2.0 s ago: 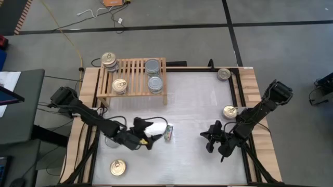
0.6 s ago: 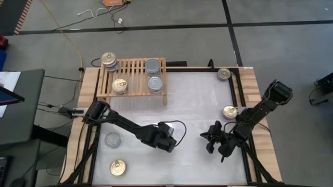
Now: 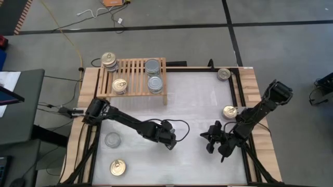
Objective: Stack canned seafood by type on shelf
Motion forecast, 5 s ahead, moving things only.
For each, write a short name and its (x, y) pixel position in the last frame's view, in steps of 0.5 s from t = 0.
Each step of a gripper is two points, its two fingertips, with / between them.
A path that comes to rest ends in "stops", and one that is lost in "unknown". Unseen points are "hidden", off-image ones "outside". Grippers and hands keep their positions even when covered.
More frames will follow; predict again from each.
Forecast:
silver can with green label: (169, 131) (166, 120) (143, 109) (141, 102) (139, 96) (137, 91) (136, 91) (135, 92) (135, 92) (135, 89) (135, 88)
robot's left gripper: (166, 135)/(168, 137) (164, 122)/(167, 125) (147, 110)/(149, 111) (143, 101)/(144, 99) (142, 94)/(142, 92) (142, 93)/(142, 90) (140, 93)/(141, 91) (140, 94)/(141, 92) (140, 94)/(141, 91) (139, 91)/(140, 88) (140, 88)/(140, 85)
robot's right gripper: (200, 135)/(200, 135) (200, 135)/(200, 134) (200, 135)/(200, 135) (200, 135)/(200, 135) (200, 136)/(200, 135) (195, 134)/(195, 133) (176, 128)/(177, 128) (169, 132)/(169, 132) (169, 131)/(169, 130) (167, 128)/(168, 127) (166, 126)/(166, 126)

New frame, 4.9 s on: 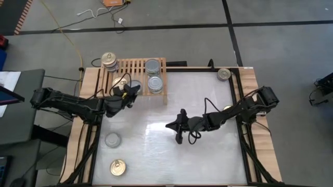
robot's left gripper: (140, 89)/(140, 85) (141, 92)/(141, 87) (143, 93)/(142, 88) (143, 94)/(142, 89) (147, 106)/(149, 105) (147, 114)/(149, 115) (146, 115)/(149, 119) (149, 135)/(152, 141) (128, 164)/(133, 168) (114, 166)/(120, 169) (137, 152)/(142, 155)
robot's right gripper: (166, 126)/(166, 126) (165, 125)/(165, 125) (166, 128)/(166, 127) (166, 129)/(166, 128) (167, 130)/(167, 130) (171, 136)/(171, 136) (182, 145)/(182, 144) (186, 143)/(186, 143) stops

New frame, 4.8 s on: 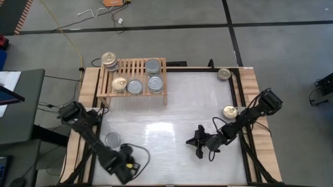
robot's left gripper: (127, 159)/(132, 162) (167, 137)/(171, 140) (172, 133)/(176, 138) (160, 136)/(164, 141) (143, 127)/(147, 131) (152, 128)/(154, 133) (152, 127)/(154, 132) (151, 125)/(153, 131) (151, 125)/(153, 130) (151, 124)/(153, 129) (155, 124)/(158, 128)
robot's right gripper: (186, 143)/(186, 142) (186, 143)/(186, 142) (187, 142)/(187, 142) (187, 143)/(187, 141) (186, 137)/(187, 136) (185, 133)/(186, 132) (191, 134)/(192, 133) (192, 130)/(193, 129) (188, 129)/(192, 124) (187, 129)/(192, 124) (181, 128)/(185, 125)

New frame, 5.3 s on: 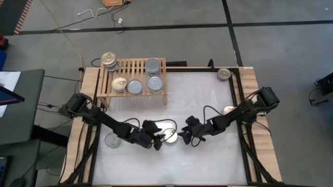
robot's left gripper: (163, 129)/(166, 134) (160, 130)/(164, 133) (161, 131)/(165, 134) (162, 132)/(166, 135) (163, 136)/(167, 138) (164, 137)/(168, 138) (165, 139)/(169, 140) (165, 136)/(169, 138) (162, 134)/(168, 137) (162, 136)/(168, 139) (165, 139)/(171, 140)

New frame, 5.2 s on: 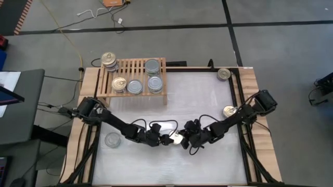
gold pull-tab can: (176, 137) (177, 138) (177, 138) (177, 138) (179, 138) (180, 139) (181, 137) (182, 137) (175, 120) (148, 94) (122, 76)
robot's left gripper: (167, 141)/(173, 141) (168, 141)/(174, 142) (169, 141)/(175, 141) (169, 142)/(175, 141) (175, 140)/(181, 139) (175, 141)/(179, 141) (176, 137)/(180, 138) (178, 137)/(181, 138) (177, 130)/(180, 131) (146, 87)/(149, 87) (117, 81)/(120, 78)
robot's right gripper: (181, 133)/(182, 132) (183, 133)/(183, 133) (183, 133)/(183, 133) (183, 133)/(183, 132) (184, 134)/(184, 134) (182, 134)/(183, 133) (184, 133)/(185, 132) (193, 131)/(195, 127) (198, 129)/(201, 125) stops

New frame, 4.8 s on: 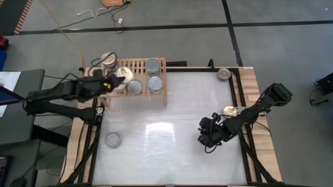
gold pull-tab can: (124, 75) (120, 78) (115, 80) (115, 80) (117, 81) stops
robot's left gripper: (122, 79)/(125, 77) (112, 83)/(116, 81) (112, 84)/(115, 81) (112, 83)/(115, 81) (117, 86)/(119, 83) (113, 82)/(115, 79) (116, 83)/(118, 79) (116, 83)/(118, 79) (117, 83)/(120, 78) (117, 83)/(120, 79) (115, 83)/(118, 78)
robot's right gripper: (198, 128)/(201, 124) (198, 128)/(201, 123) (197, 126)/(201, 122) (196, 123)/(199, 119) stops

